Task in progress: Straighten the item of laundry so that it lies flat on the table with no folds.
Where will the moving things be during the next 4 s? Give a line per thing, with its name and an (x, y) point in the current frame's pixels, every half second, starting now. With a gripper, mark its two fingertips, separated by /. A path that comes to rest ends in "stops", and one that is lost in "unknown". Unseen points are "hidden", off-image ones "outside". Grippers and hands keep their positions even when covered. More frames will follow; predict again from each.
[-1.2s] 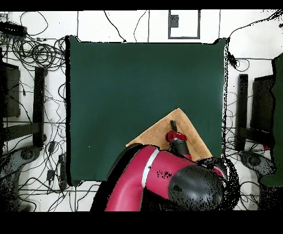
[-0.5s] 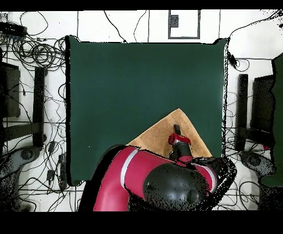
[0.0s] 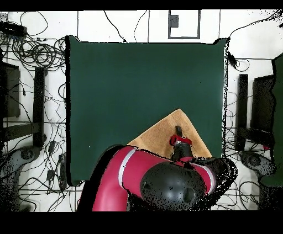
tan towel: (168, 153) (169, 153) (171, 150) (177, 139) (187, 115) (189, 112) stops
robot gripper: (176, 127)/(179, 126) (177, 125)/(180, 125) (179, 123)/(182, 123) (186, 112)/(189, 112) (199, 89)/(202, 89) (200, 86)/(203, 86) (201, 85)/(204, 86) (202, 91)/(205, 92) (202, 102)/(205, 103)

